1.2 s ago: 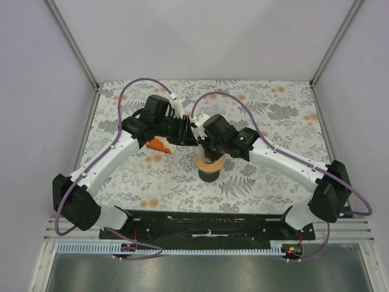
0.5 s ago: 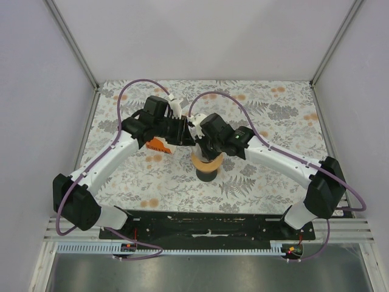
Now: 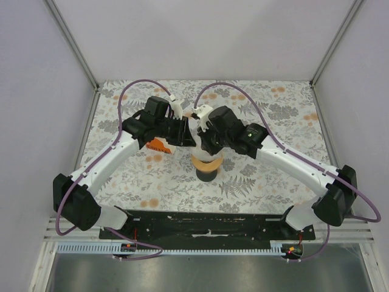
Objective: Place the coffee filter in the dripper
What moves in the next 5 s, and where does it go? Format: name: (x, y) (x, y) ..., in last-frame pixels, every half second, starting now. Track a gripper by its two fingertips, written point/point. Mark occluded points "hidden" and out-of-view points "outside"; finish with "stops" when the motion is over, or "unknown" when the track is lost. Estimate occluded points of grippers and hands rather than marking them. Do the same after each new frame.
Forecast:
robot's left gripper: (192, 144)/(196, 145) (192, 142)/(196, 143) (192, 142)/(196, 143) (191, 142)/(195, 143) (189, 143)/(196, 146) (188, 134)/(199, 139) (182, 126)/(194, 131) (183, 127)/(194, 132) (163, 112)/(177, 115) (132, 122)/(149, 122) (127, 128)/(144, 128)
robot's right gripper: (202, 147)/(202, 147) (203, 144)/(205, 141) (214, 138)/(223, 132) (213, 148)/(221, 143) (212, 149)/(220, 143) (211, 150)/(220, 144) (207, 149)/(220, 140) (204, 146)/(220, 133) (219, 121)/(238, 108) (264, 118)/(286, 119) (262, 129)/(281, 131)

